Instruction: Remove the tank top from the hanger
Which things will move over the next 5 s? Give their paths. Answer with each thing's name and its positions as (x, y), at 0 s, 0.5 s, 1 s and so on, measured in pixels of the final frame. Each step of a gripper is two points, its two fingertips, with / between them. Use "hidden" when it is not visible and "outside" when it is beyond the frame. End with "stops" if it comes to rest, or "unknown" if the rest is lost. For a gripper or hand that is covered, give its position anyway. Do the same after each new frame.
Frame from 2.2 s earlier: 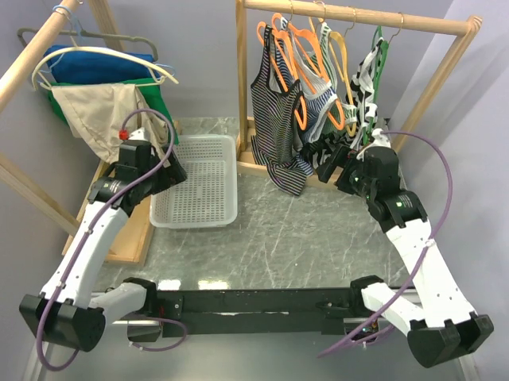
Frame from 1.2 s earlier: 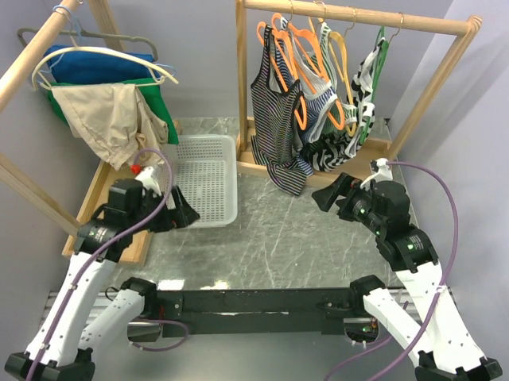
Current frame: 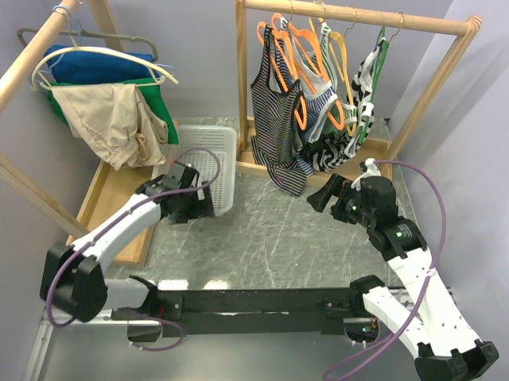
white plastic basket: (194, 170) (198, 151) (199, 145) stops
robot's left gripper: (187, 219)/(213, 213) (197, 197)/(222, 193) (195, 191)/(221, 187) (192, 188)/(216, 183) (191, 191)/(214, 186) (190, 194)/(213, 191) (189, 197)/(213, 195) (188, 198)/(212, 196) stops
robot's right gripper: (308, 197)/(331, 206) (308, 198)/(331, 206) (312, 196)/(336, 205) (317, 145)/(343, 150) (292, 89)/(318, 91) (290, 91)/(306, 91) (294, 91)/(294, 91) (295, 81)/(295, 81) (296, 84)/(296, 84) (297, 83)/(297, 83) (299, 75)/(299, 75)

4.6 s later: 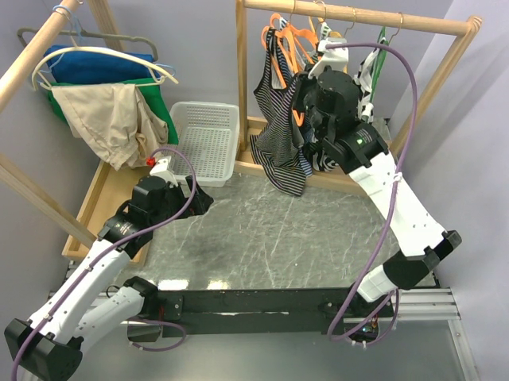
black and white striped tank top: (278, 129) (277, 126) (276, 124) (279, 136) (283, 175) (272, 193) (268, 194) (267, 194) (267, 196) stops
orange plastic hanger: (284, 69) (284, 62) (284, 60) (286, 91) (289, 155) (265, 205) (258, 205) (256, 205) (257, 208) (261, 216) (263, 215)
robot's left gripper: (187, 201)/(211, 198) (186, 201)/(210, 196) (185, 201)/(209, 197) (184, 199)/(208, 194) (181, 182)/(206, 179) (199, 189)/(221, 188) (207, 199)/(230, 199) (208, 191)/(222, 191) (206, 184)/(206, 184) (188, 180)/(188, 180) (185, 185)/(187, 184)
robot's right gripper: (299, 82)/(299, 82) (300, 73)/(300, 73) (300, 75)/(300, 75) (302, 100)/(302, 100) (318, 170)/(318, 170) (293, 213)/(293, 213) (288, 211)/(288, 211) (287, 212)/(287, 212) (286, 220)/(286, 220) (296, 229)/(296, 229) (299, 227)/(299, 227)

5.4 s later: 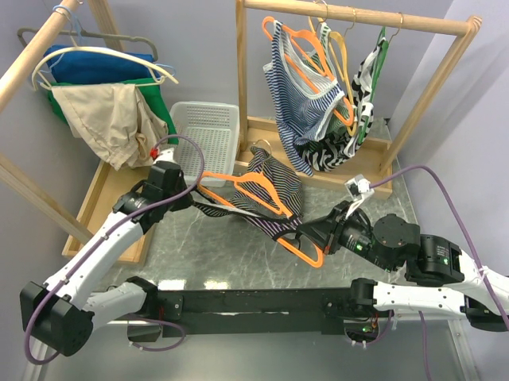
black and white striped tank top: (266, 198) (266, 202) (266, 204) (266, 207) stops
orange plastic hanger: (263, 212) (259, 208) (253, 212) (248, 216) (246, 217) (247, 217) (244, 216) (240, 210) stops
robot's left gripper: (189, 197)/(190, 196) (209, 210)/(221, 211) (220, 182)/(246, 187) (232, 171)/(255, 178) (237, 168)/(251, 172) (244, 174)/(248, 175) (247, 174)/(247, 174) (235, 165)/(235, 165) (234, 165)/(234, 165) (234, 167)/(234, 167) (236, 169)/(236, 169)
robot's right gripper: (298, 223)/(298, 223) (289, 219)/(289, 219) (283, 226)/(283, 226) (278, 228)/(278, 228) (277, 229)/(277, 229) (278, 228)/(278, 228) (277, 228)/(284, 225) (283, 212)/(298, 212) (270, 219)/(284, 221) (276, 215)/(283, 216) (269, 210)/(277, 212)

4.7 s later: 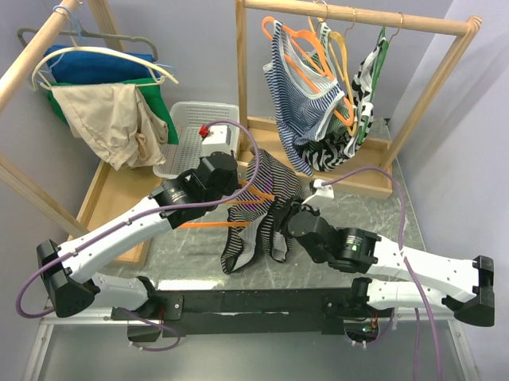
black and white striped tank top: (263, 209) (263, 209) (263, 209) (269, 206) (279, 209) (278, 213) (278, 216) stops
orange plastic hanger: (237, 207) (238, 208) (238, 208) (236, 208) (227, 210) (224, 207) (234, 217) (243, 229) (244, 227) (251, 206) (281, 142)
robot's left gripper: (235, 169)/(235, 169) (237, 169)/(237, 169) (236, 168)/(236, 168) (234, 168)/(234, 168) (214, 169)/(214, 169) (204, 166)/(204, 166) (231, 177)/(231, 177) (248, 183)/(248, 183) (246, 180)/(246, 180) (208, 163)/(237, 173) (194, 174)/(224, 177)
robot's right gripper: (273, 210)/(283, 212) (269, 213)/(278, 215) (263, 210)/(268, 210) (277, 206)/(277, 206) (311, 213)/(311, 213) (281, 225)/(294, 226) (278, 221)/(297, 214) (262, 238)/(273, 229) (268, 236)/(268, 236) (273, 220)/(273, 220) (301, 166)/(301, 166)

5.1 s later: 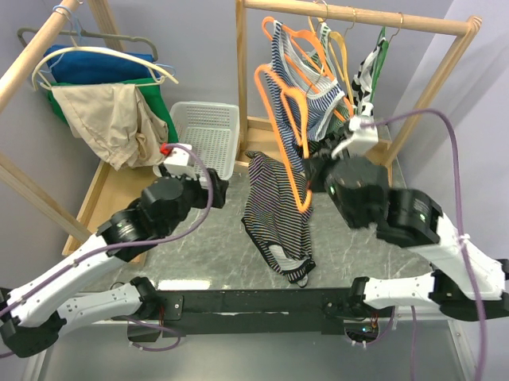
black and white striped tank top: (278, 217) (278, 217) (278, 217) (278, 217) (278, 217) (278, 217) (278, 217) (278, 217) (278, 217) (272, 214) (248, 193)
orange plastic hanger: (286, 132) (285, 98) (272, 75) (268, 65) (267, 65) (273, 67) (279, 66) (277, 67) (268, 67) (279, 67) (274, 67)
robot's left gripper: (197, 176)/(227, 180) (210, 182)/(238, 187) (214, 184)/(242, 190) (213, 185)/(241, 191) (210, 186)/(238, 192) (212, 188)/(239, 193) (229, 203)/(254, 210) (276, 202)/(300, 209) (275, 202)/(299, 207) (278, 194)/(278, 195) (246, 176)/(246, 176)
robot's right gripper: (304, 156)/(304, 156) (289, 115)/(289, 115) (280, 89)/(280, 89) (276, 82)/(276, 82) (276, 79)/(276, 79) (268, 88)/(290, 88) (313, 138)/(343, 140) (322, 173)/(349, 177) (336, 186)/(360, 192) (339, 187)/(364, 194) (328, 188)/(352, 193)

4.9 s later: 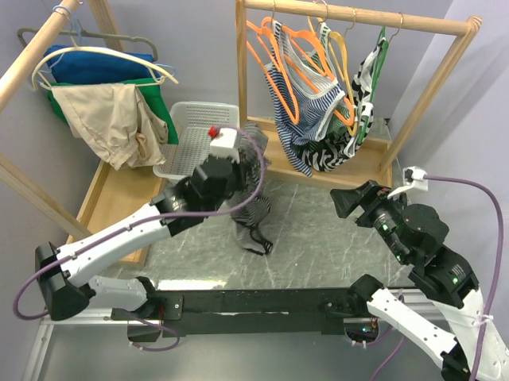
black and white striped tank top: (250, 189) (237, 224) (230, 244) (228, 244) (225, 243) (228, 239) (239, 206) (223, 163) (212, 137) (212, 149) (210, 150)
robot's left gripper: (248, 165)/(248, 165) (244, 233)/(244, 233) (220, 258)/(243, 261) (206, 251)/(233, 249) (204, 255)/(231, 251) (223, 250)/(224, 249) (235, 206)/(238, 205) (196, 140)/(199, 140) (206, 132)/(208, 131) (213, 144)/(217, 143) (201, 136)/(224, 132)
robot's right gripper: (331, 187)/(354, 193) (325, 189)/(349, 195) (322, 190)/(347, 196) (321, 191)/(345, 197) (320, 191)/(344, 197) (319, 192)/(345, 197) (318, 192)/(343, 197) (320, 192)/(345, 198) (319, 192)/(344, 198) (320, 190)/(345, 196) (326, 169)/(353, 176)

